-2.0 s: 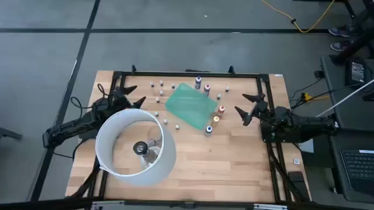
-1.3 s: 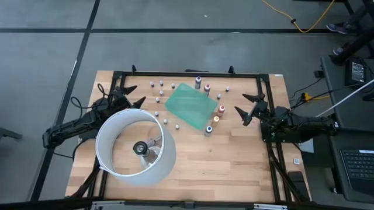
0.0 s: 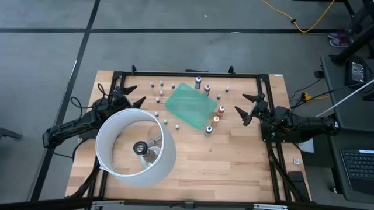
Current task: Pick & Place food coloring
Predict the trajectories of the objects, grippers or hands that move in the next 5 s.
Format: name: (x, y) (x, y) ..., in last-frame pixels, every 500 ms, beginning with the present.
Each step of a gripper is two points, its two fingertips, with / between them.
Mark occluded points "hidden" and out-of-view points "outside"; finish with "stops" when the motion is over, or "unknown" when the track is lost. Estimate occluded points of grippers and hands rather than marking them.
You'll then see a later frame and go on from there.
robot's right gripper: (235, 107)/(242, 95) (235, 107)/(242, 95) (235, 106)/(242, 95) (235, 106)/(242, 95) (235, 106)/(242, 95) (235, 107)/(242, 95) (240, 100)/(248, 89) (259, 72)/(273, 65) (268, 50)/(288, 46) (250, 39)/(269, 35) (234, 50)/(249, 44)

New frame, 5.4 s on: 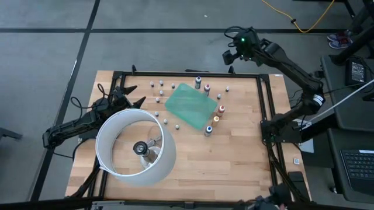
robot's right gripper: (227, 54)/(241, 48) (227, 66)/(240, 64) (223, 78)/(236, 76) (220, 85)/(232, 83) (222, 90)/(234, 88) (220, 90)/(232, 87) (223, 90)/(231, 89) (224, 90)/(229, 89) (226, 89)/(228, 89) (227, 87)/(228, 86) (221, 85)/(223, 83)

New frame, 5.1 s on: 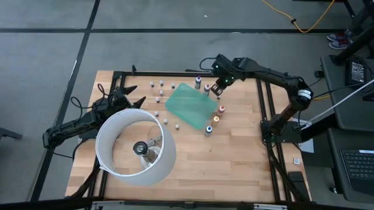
robot's right gripper: (219, 86)/(220, 85) (206, 100)/(207, 98) (198, 111)/(199, 109) (195, 119)/(195, 117) (195, 122)/(196, 120) (196, 123)/(196, 120) (196, 123)/(197, 119) (196, 119)/(197, 115) (197, 115)/(200, 106) (205, 95)/(213, 87) (214, 84)/(224, 79)

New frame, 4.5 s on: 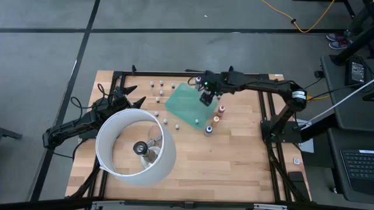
robot's right gripper: (205, 95)/(213, 87) (214, 84)/(224, 79) (214, 91)/(224, 86) (214, 96)/(224, 92) (213, 99)/(222, 95) (216, 99)/(222, 95) (217, 97)/(220, 96) (218, 96)/(220, 95) (224, 95)/(225, 94) (219, 99)/(220, 97) (207, 101)/(208, 100)

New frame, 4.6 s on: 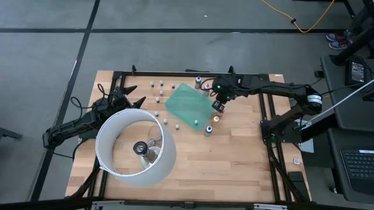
robot's right gripper: (218, 99)/(219, 97) (204, 103)/(205, 102) (200, 118)/(200, 116) (199, 116)/(199, 114) (199, 116)/(199, 115) (200, 116)/(201, 115) (198, 118)/(199, 117) (198, 120)/(200, 118) (198, 120)/(200, 116) (194, 117)/(195, 112) (193, 112)/(191, 106)

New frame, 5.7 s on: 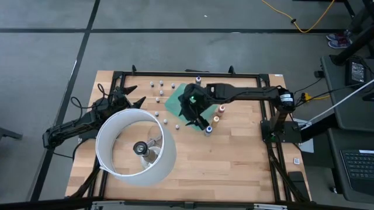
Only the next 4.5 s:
robot's right gripper: (186, 126)/(180, 117) (181, 131)/(175, 124) (180, 131)/(175, 123) (180, 131)/(175, 123) (180, 130)/(176, 124) (179, 127)/(178, 126) (179, 121)/(178, 119) (181, 110)/(181, 108) (187, 101)/(188, 100) (197, 110)/(198, 109)

